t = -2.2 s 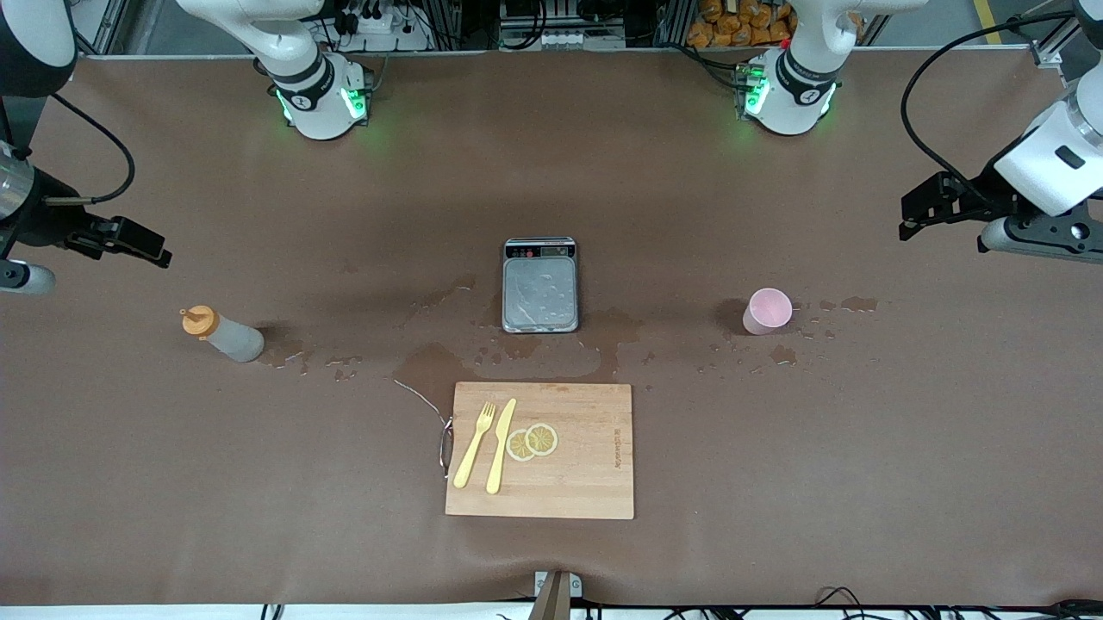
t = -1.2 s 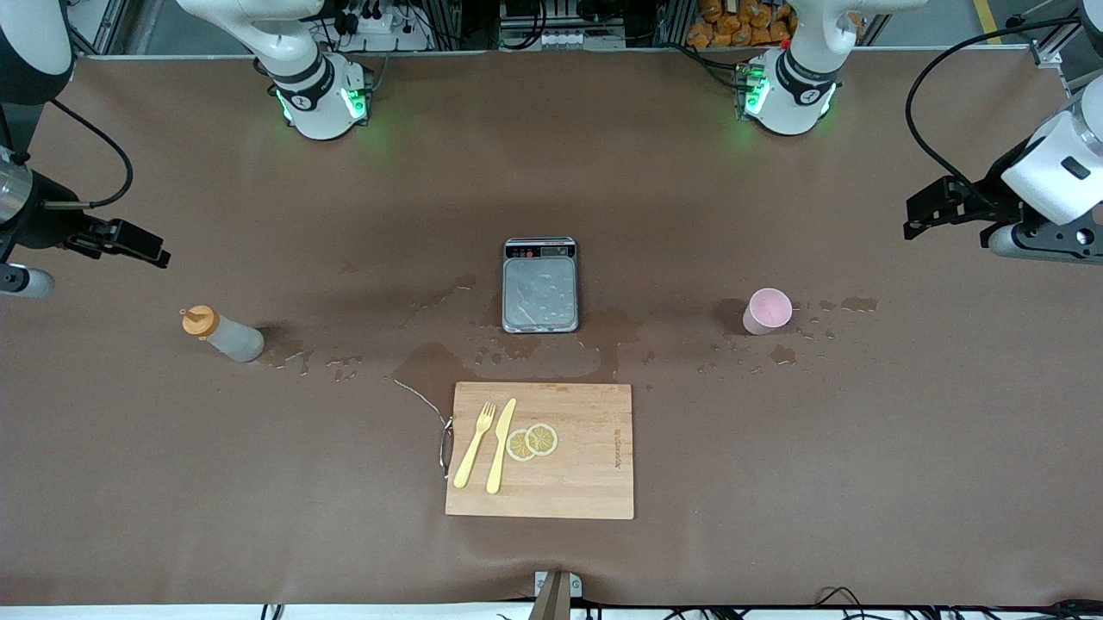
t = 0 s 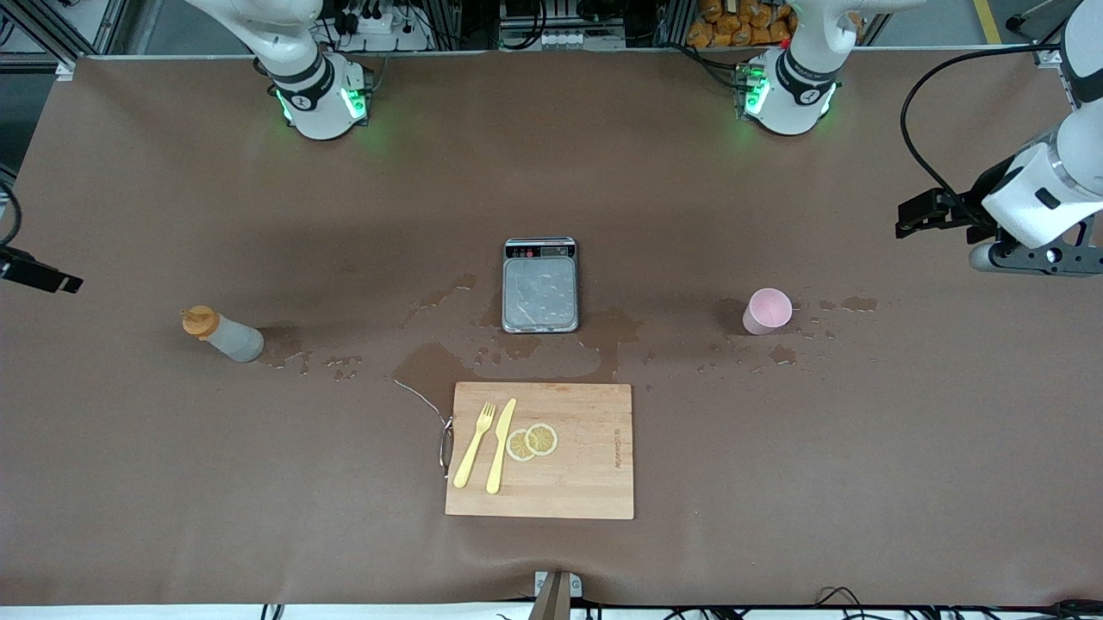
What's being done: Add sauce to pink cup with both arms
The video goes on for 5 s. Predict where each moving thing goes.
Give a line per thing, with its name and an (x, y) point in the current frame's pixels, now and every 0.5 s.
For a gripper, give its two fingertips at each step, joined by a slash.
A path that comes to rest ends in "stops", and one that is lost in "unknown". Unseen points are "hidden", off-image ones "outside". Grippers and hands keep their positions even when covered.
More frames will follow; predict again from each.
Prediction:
robot's left gripper: (900, 232)/(965, 237) (881, 230)/(945, 236) (860, 252)/(919, 256) (827, 295)/(880, 294) (799, 320)/(849, 313) (764, 329)/(809, 321) (764, 320)/(809, 312) (765, 309)/(809, 303) (770, 314)/(801, 311) (774, 317)/(776, 317) (778, 326)/(780, 326)
robot's right gripper: (28, 262)/(78, 286) (33, 258)/(60, 297) (47, 250)/(57, 296) (77, 253)/(75, 299) (122, 269)/(113, 313) (146, 292)/(132, 336) (170, 303)/(154, 347) (197, 307)/(185, 351) (210, 312)/(200, 355) (220, 315)/(211, 359) (231, 317)/(223, 361)

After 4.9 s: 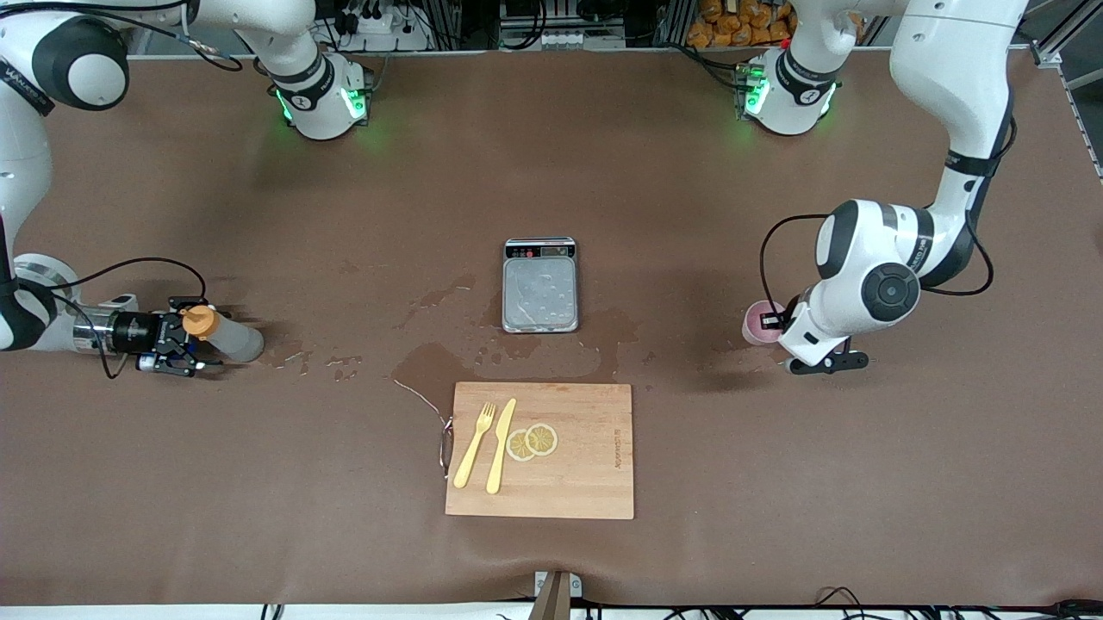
pink cup: (763, 322) (746, 320) (712, 317) (666, 309) (625, 300) (588, 290) (551, 280) (536, 279) stops
sauce bottle with orange cap: (226, 336) (226, 336) (229, 337) (233, 344) (235, 350) (236, 354) (237, 358) (244, 361) (259, 363) (291, 363) (326, 352)
robot's left gripper: (777, 324)/(779, 324) (763, 320)/(765, 320) (729, 315)/(731, 315) (686, 306)/(689, 305) (638, 295)/(641, 294) (601, 283)/(603, 281) (556, 273)/(558, 272) (547, 266)/(549, 265) (546, 279)/(555, 273) (533, 292)/(568, 270) (557, 296)/(600, 271)
robot's right gripper: (229, 317)/(221, 361) (237, 322)/(232, 355) (241, 328)/(237, 350) (249, 334)/(247, 357) (246, 338)/(244, 361) (233, 340)/(233, 364) (239, 343)/(241, 368) (255, 347)/(258, 372) (263, 350)/(265, 376) (299, 349)/(301, 374) (322, 339)/(322, 365)

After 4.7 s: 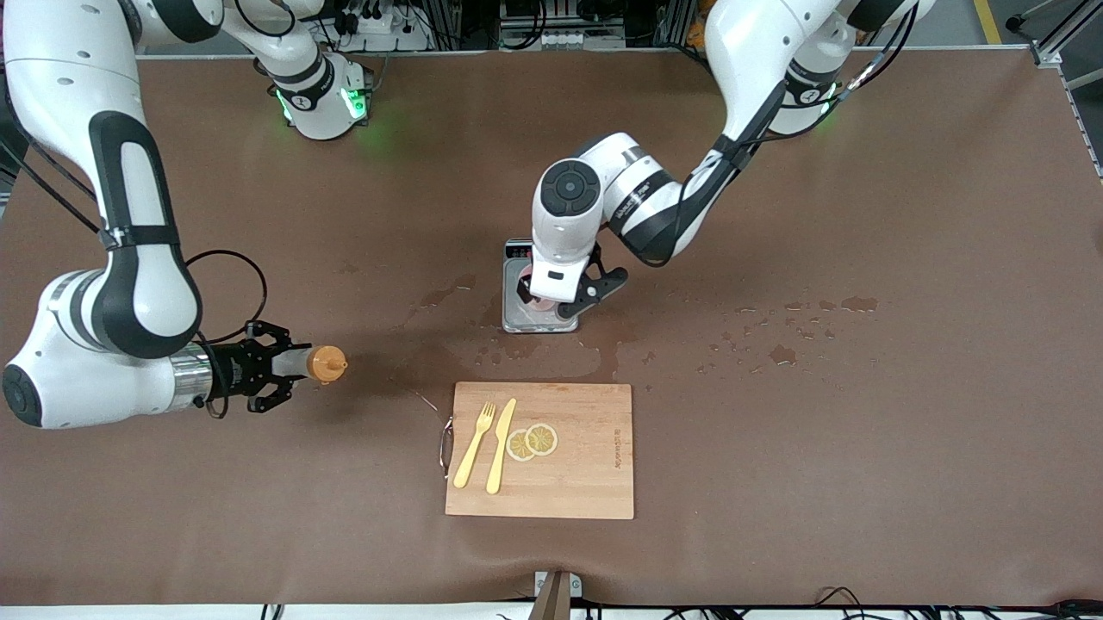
sauce bottle with orange cap: (302, 363) (340, 346) (378, 328) (417, 309) (445, 290) (452, 273) (457, 263) (466, 262) (473, 262) (486, 262) (484, 264)
robot's left gripper: (536, 296)/(576, 270) (573, 299)/(617, 275) (633, 300)/(682, 278) (702, 300)/(756, 283) (743, 284)/(799, 273) (760, 260)/(817, 253) (798, 255)/(857, 257) (836, 242)/(898, 249) (875, 218)/(942, 229) (899, 212)/(970, 223) (902, 215)/(974, 226)
robot's right gripper: (307, 346)/(308, 372) (337, 335)/(336, 361) (372, 314)/(371, 340) (403, 291)/(401, 315) (428, 272)/(425, 294) (432, 256)/(427, 276) (432, 246)/(427, 266) (436, 247)/(431, 267) stops

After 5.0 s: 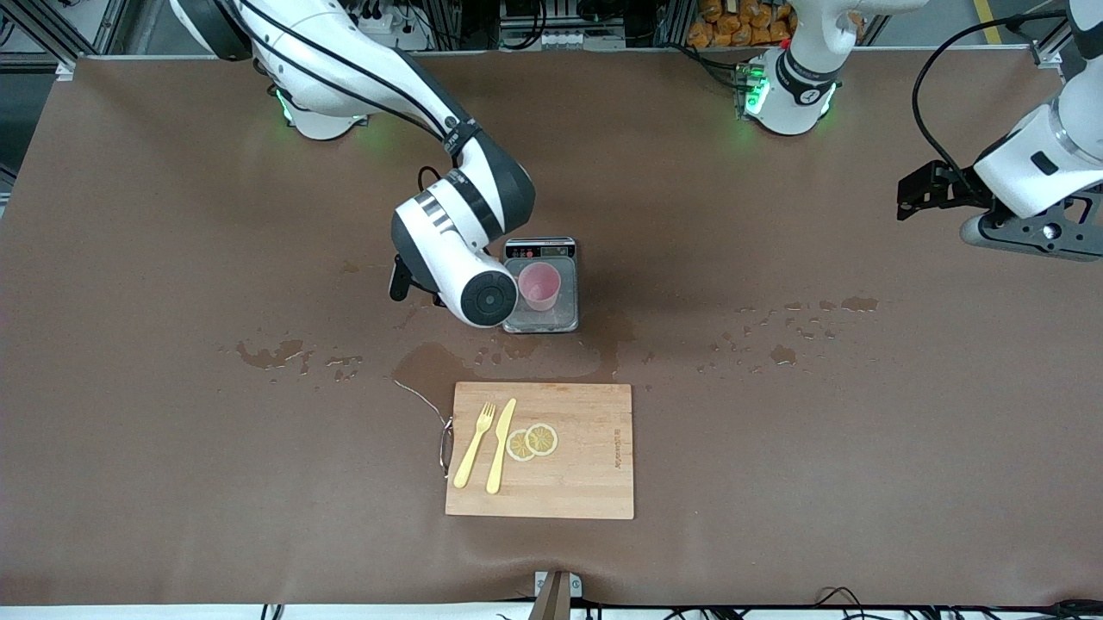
sauce bottle with orange cap: (486, 263) (451, 275) (371, 284) (290, 292) (224, 296) (197, 300) (212, 314) (230, 324) (238, 328) stops
robot's right gripper: (444, 247)/(439, 266) (425, 257)/(420, 278) (355, 266)/(353, 289) (283, 274)/(286, 298) (218, 280)/(225, 303) (203, 289)/(209, 310) (222, 303)/(223, 323) (245, 316)/(245, 335) (249, 318)/(249, 336) (251, 319)/(250, 338) (244, 312)/(242, 352)

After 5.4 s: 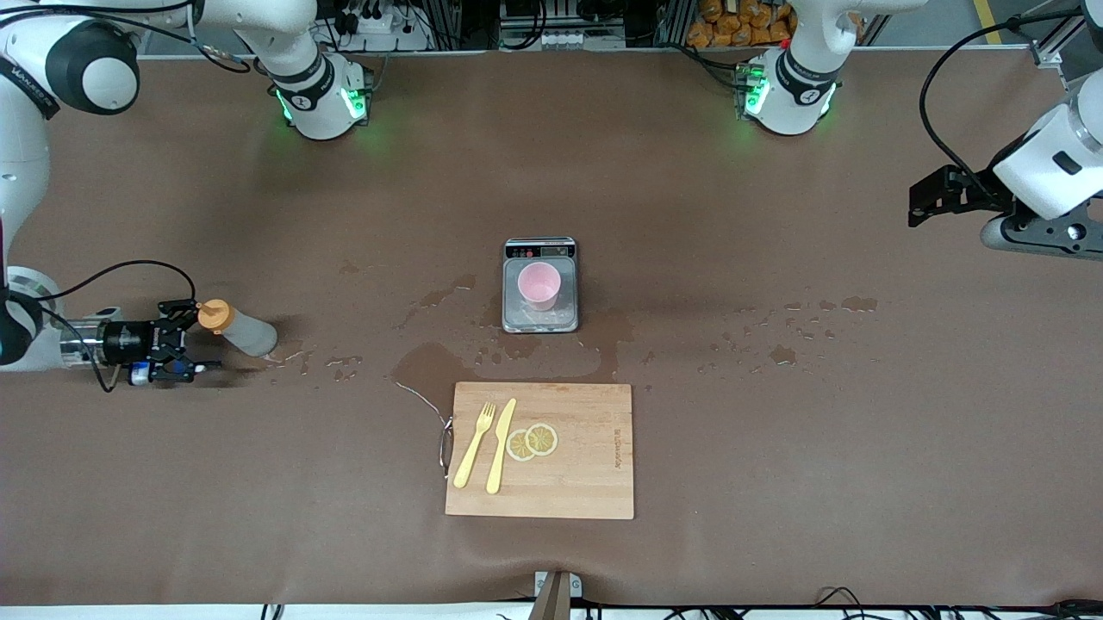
robot's right gripper: (223, 317)/(220, 361) (177, 308)/(178, 354) (147, 304)/(159, 349) (131, 293)/(145, 339) (141, 285)/(166, 328) (147, 271)/(184, 312) (107, 255)/(158, 281) (34, 228)/(92, 247) (62, 227)/(121, 241) stops

